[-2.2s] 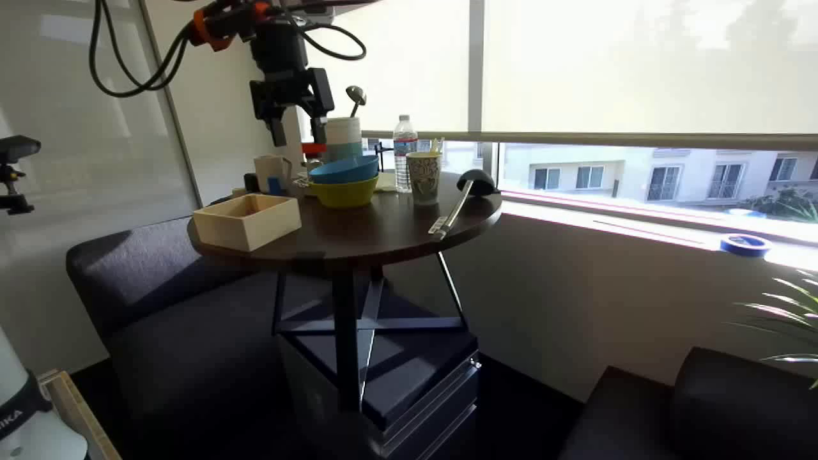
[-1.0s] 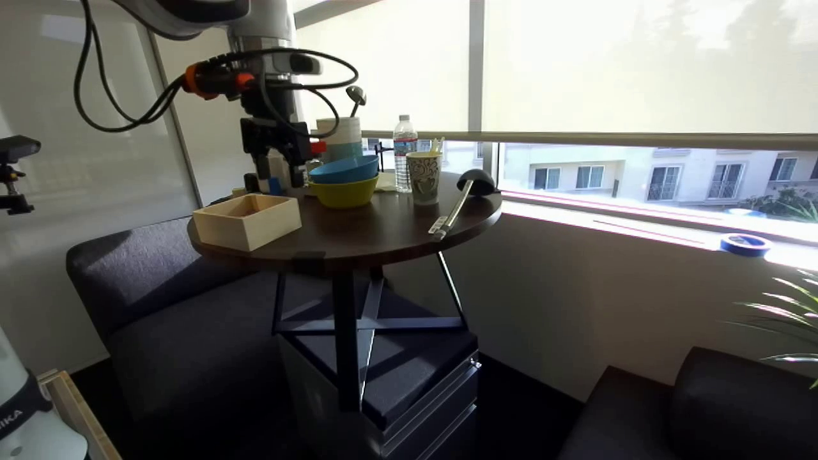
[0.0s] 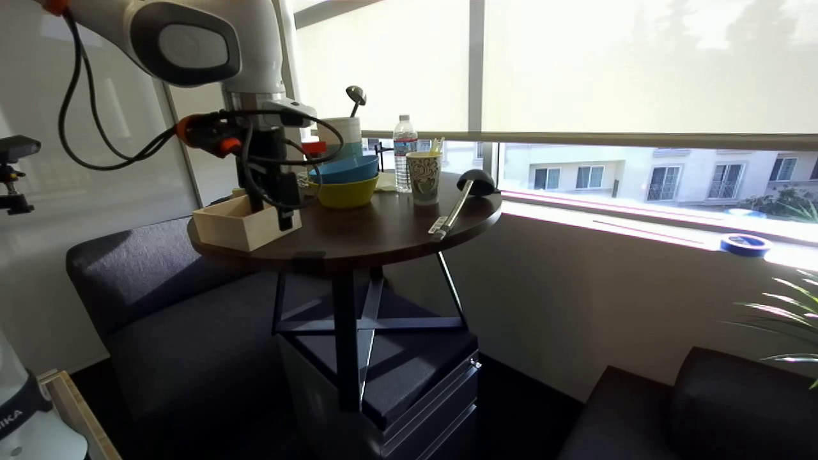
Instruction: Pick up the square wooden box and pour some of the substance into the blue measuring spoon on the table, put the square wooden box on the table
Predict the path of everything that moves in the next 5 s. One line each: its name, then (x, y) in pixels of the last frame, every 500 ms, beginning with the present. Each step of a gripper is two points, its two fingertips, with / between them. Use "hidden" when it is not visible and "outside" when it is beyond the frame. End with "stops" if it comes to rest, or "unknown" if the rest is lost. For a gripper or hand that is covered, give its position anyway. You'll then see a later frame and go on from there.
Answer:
square wooden box: (248, 221) (249, 221) (249, 221) (265, 217) (265, 211) (260, 199) (251, 187) (249, 187) (245, 178) (241, 168) (250, 162)
gripper: (284, 229)/(259, 213) (279, 240)/(258, 224) (272, 242)/(264, 235) (269, 238)/(267, 236) (270, 235)/(269, 233) (264, 215)/(263, 215) (263, 194)/(261, 195) (268, 187)/(266, 189) (270, 181)/(269, 182) (263, 154)/(262, 156) (274, 144)/(272, 146)

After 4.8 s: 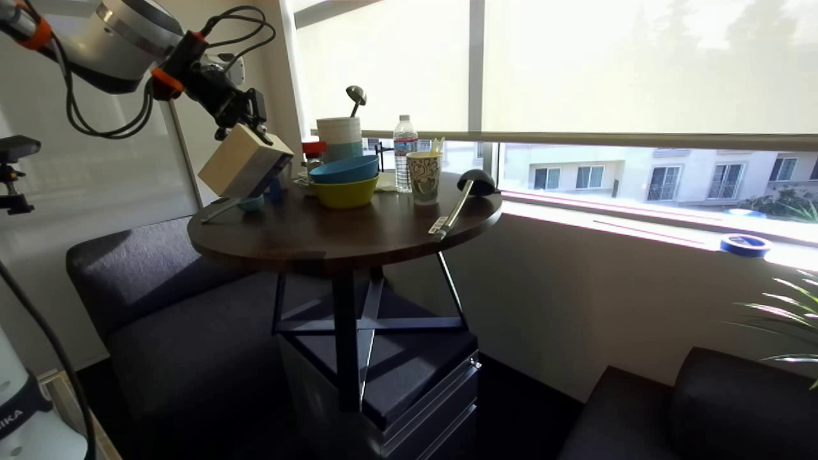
gripper: (269, 144)/(267, 147) (275, 145)/(273, 147) (267, 137)/(265, 139) (266, 131)/(264, 133) (267, 133)/(266, 136) (266, 133)/(265, 136) (266, 131)/(265, 134) stops

